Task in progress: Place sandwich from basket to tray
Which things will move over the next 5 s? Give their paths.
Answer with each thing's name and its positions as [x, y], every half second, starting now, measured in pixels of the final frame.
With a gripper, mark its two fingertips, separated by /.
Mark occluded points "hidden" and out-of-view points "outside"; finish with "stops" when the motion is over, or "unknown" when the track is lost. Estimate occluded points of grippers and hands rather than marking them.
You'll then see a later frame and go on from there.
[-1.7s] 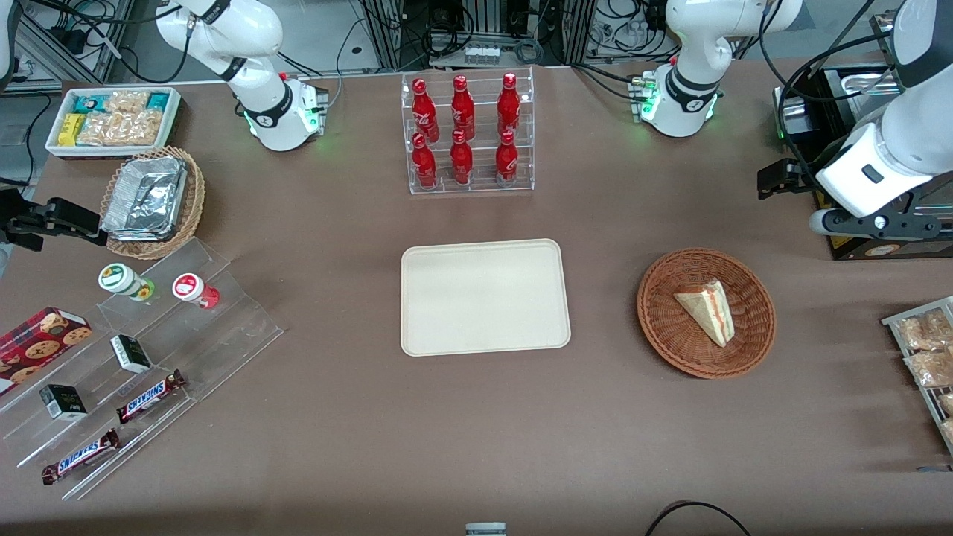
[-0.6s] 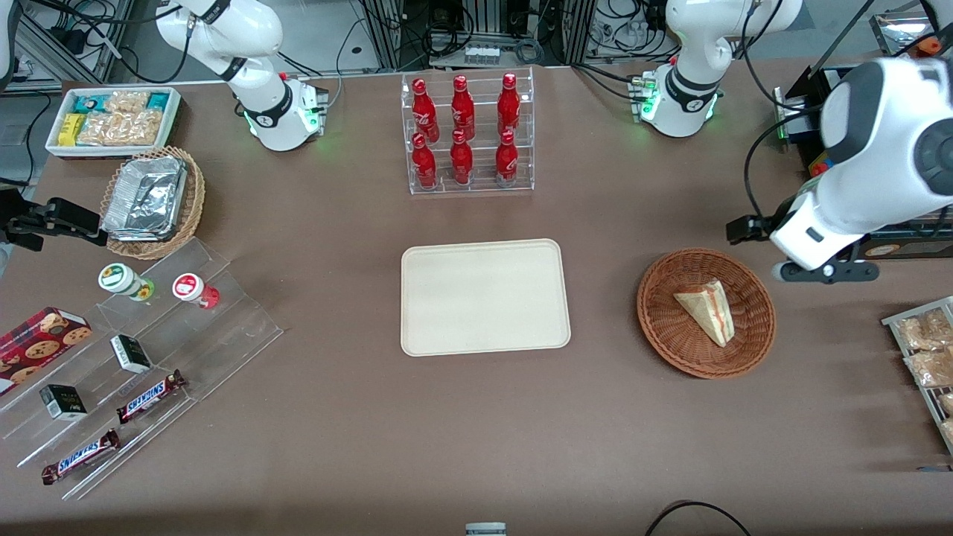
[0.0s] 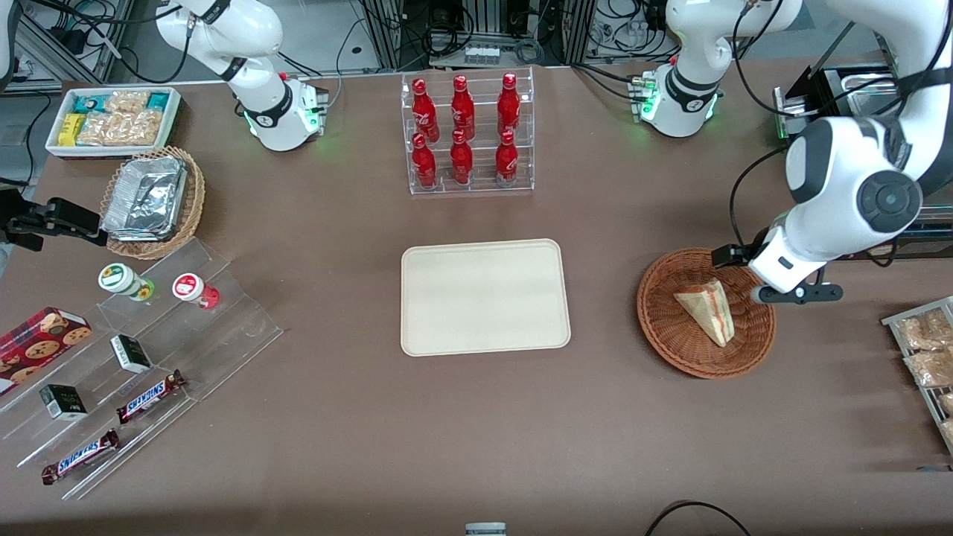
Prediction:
triangular sandwich: [707, 311] [707, 311] [707, 311] [707, 311] [707, 311] [704, 310] [683, 305] [660, 299] [602, 298] [545, 296] [496, 295]
gripper: [719, 265]/[765, 263] [710, 283]/[753, 278] [708, 300]/[742, 279] [701, 306]/[732, 284] [695, 306]/[726, 284] [702, 300]/[714, 291] [706, 293]/[712, 289] [659, 281]/[666, 279] [577, 272]/[585, 271] [515, 269]/[522, 268] [493, 275]/[500, 274]

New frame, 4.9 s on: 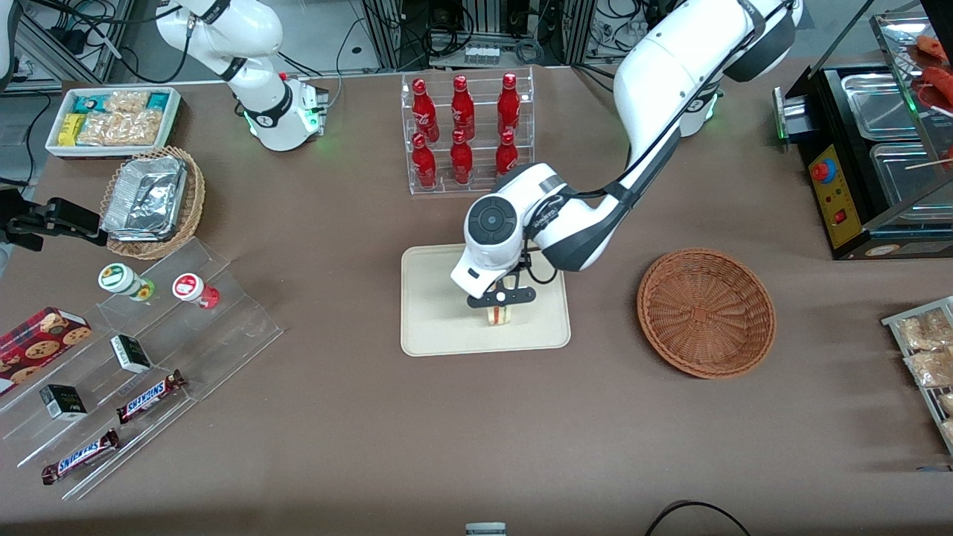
gripper: [495, 274]/[501, 273] [492, 280]/[498, 279] [492, 282]/[499, 280] [480, 285]/[506, 280] [476, 286]/[515, 278] [479, 269]/[524, 262] [524, 269]/[574, 258] [578, 274]/[631, 265] [609, 278]/[663, 268] [645, 272]/[699, 263] [694, 267]/[749, 259]

